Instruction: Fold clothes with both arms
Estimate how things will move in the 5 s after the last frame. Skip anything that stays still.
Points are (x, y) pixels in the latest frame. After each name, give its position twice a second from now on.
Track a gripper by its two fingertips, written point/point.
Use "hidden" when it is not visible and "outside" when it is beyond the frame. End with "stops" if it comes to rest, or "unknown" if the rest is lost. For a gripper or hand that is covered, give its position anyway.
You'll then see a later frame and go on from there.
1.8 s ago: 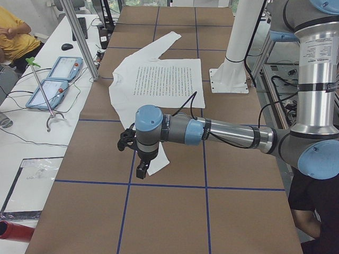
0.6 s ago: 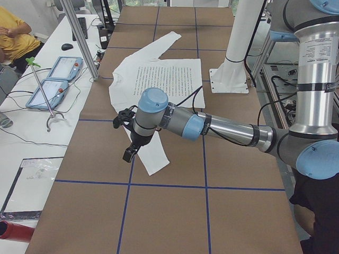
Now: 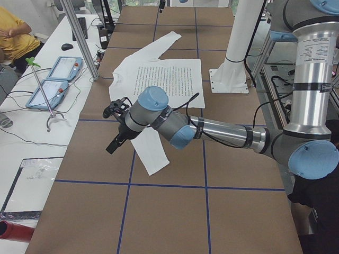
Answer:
robot's right gripper: (161, 13)/(160, 9) (167, 28)/(167, 24) (170, 33)/(170, 29) (171, 33)/(171, 30) (172, 34)/(172, 32) (172, 34)/(172, 33) (171, 32)/(171, 32) (163, 25)/(163, 25) (154, 17)/(154, 17) (144, 20)/(144, 20) (134, 36)/(135, 35)

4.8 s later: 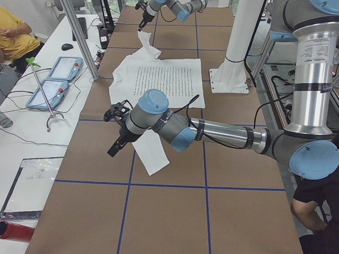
robot's left gripper: (111, 154)/(124, 140) (111, 155)/(124, 141) (111, 156)/(124, 142) (111, 156)/(124, 142) (111, 157)/(125, 142) (110, 155)/(123, 142) (122, 145)/(134, 133) (148, 153)/(157, 140) (158, 164)/(167, 152) (163, 164)/(171, 153) (163, 164)/(169, 157)
robot's right gripper: (139, 31)/(140, 31) (129, 41)/(129, 41) (129, 54)/(129, 54) (136, 70)/(136, 69) (137, 75)/(139, 71) (132, 72)/(137, 64) (135, 49)/(138, 42) (148, 29)/(148, 23) (152, 25)/(151, 19) stops

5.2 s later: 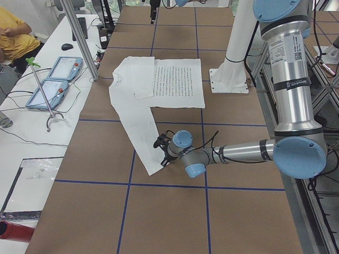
white long-sleeved shirt with printed text: (151, 95) (151, 95) (152, 93) (152, 90) (153, 88) (153, 86) (154, 84) stops
robot's left gripper: (163, 164)/(168, 158) (165, 159)/(165, 159) (152, 145)/(152, 145) (129, 121)/(129, 121) (117, 92)/(118, 92) (124, 73)/(124, 73) (143, 65)/(143, 65) (157, 60)/(157, 60) (157, 63)/(159, 59) (144, 70)/(151, 62) (122, 85)/(133, 79)
robot's right gripper: (152, 25)/(152, 19) (152, 25)/(152, 19) (152, 25)/(152, 19) (152, 25)/(152, 19) (152, 25)/(152, 19) (152, 25)/(151, 19) (152, 25)/(151, 19) (152, 25)/(151, 19) (152, 25)/(151, 19) (151, 32)/(151, 26) (148, 48)/(149, 41)

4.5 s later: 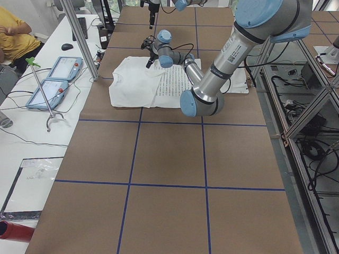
robot's left gripper: (143, 71)/(149, 63) (120, 86)/(131, 80) (115, 92)/(127, 87) (115, 93)/(128, 87) (115, 93)/(128, 87) (115, 93)/(128, 87) (115, 93)/(128, 87) (116, 93)/(128, 87) (124, 93)/(134, 85) (157, 90)/(162, 79) (184, 95)/(186, 84)
robot's right gripper: (150, 33)/(151, 26) (147, 50)/(149, 43) (146, 67)/(148, 59) (146, 74)/(149, 64) (147, 76)/(150, 66) (149, 74)/(150, 63) (150, 65)/(150, 54) (147, 57)/(146, 46) (155, 49)/(154, 40) (172, 41)/(173, 35) (185, 46)/(186, 40)

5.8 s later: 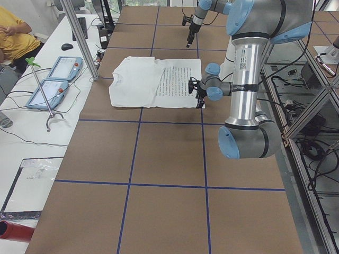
robot's left gripper: (198, 109)/(197, 99) (201, 109)/(201, 103) (203, 109)/(203, 103) (203, 105)/(203, 105) (203, 97)/(203, 97) (203, 92)/(203, 92) stops
robot's right gripper: (187, 48)/(188, 42) (187, 48)/(188, 42) (187, 48)/(188, 42) (187, 48)/(188, 42) (189, 49)/(190, 43) (193, 53)/(193, 47) (196, 57)/(195, 53) (196, 60)/(196, 56) stops

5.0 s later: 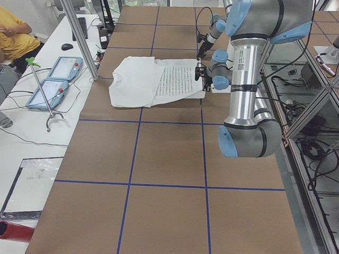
white long-sleeved shirt with printed text: (155, 81) (155, 81) (155, 81) (155, 81) (157, 80) (164, 77) (161, 78) (154, 79) (152, 80) stops
robot's left gripper: (203, 90)/(203, 90) (204, 90)/(204, 90) (204, 90)/(204, 90) (204, 90)/(204, 90) (204, 87)/(204, 86) (213, 71)/(213, 71) (189, 67)/(190, 67) (161, 70)/(161, 70) (141, 80)/(141, 80) (130, 93)/(130, 93) (133, 101)/(133, 101)
robot's right gripper: (197, 61)/(197, 58) (198, 61)/(197, 58) (198, 61)/(198, 59) (198, 61)/(198, 61) (199, 54)/(199, 54) (202, 35)/(202, 34) (190, 26)/(190, 26) (173, 27)/(173, 27) (155, 36)/(155, 36) (146, 48)/(146, 48) (144, 52)/(144, 52)

